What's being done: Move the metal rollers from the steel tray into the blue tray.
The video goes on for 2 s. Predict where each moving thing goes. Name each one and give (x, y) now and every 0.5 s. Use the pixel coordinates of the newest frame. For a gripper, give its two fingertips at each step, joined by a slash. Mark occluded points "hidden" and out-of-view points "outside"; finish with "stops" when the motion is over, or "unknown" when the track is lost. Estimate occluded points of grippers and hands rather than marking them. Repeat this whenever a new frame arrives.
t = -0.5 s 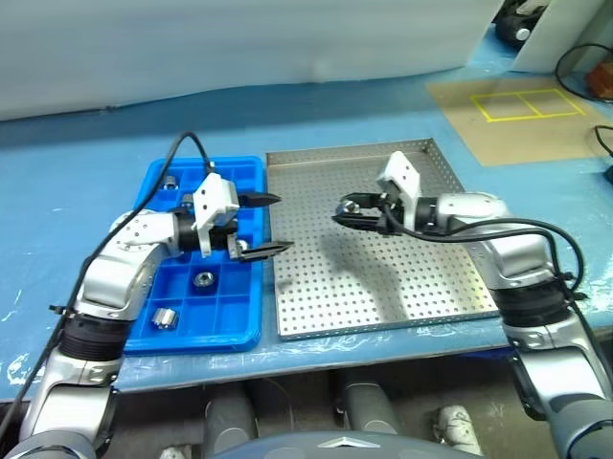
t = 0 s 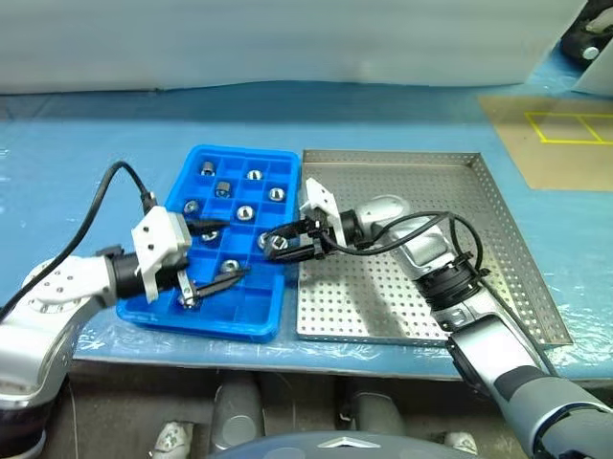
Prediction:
metal roller: (277, 246) (262, 285) (268, 304) (264, 301) (247, 304)
left gripper: (230, 223)/(250, 270) (208, 240)/(236, 284) (215, 227)/(242, 272) (260, 199)/(277, 242) (310, 190)/(318, 230)
right gripper: (264, 235)/(265, 258) (245, 279)/(254, 303) (248, 273)/(258, 306) (317, 211)/(311, 239) (384, 192)/(363, 213)

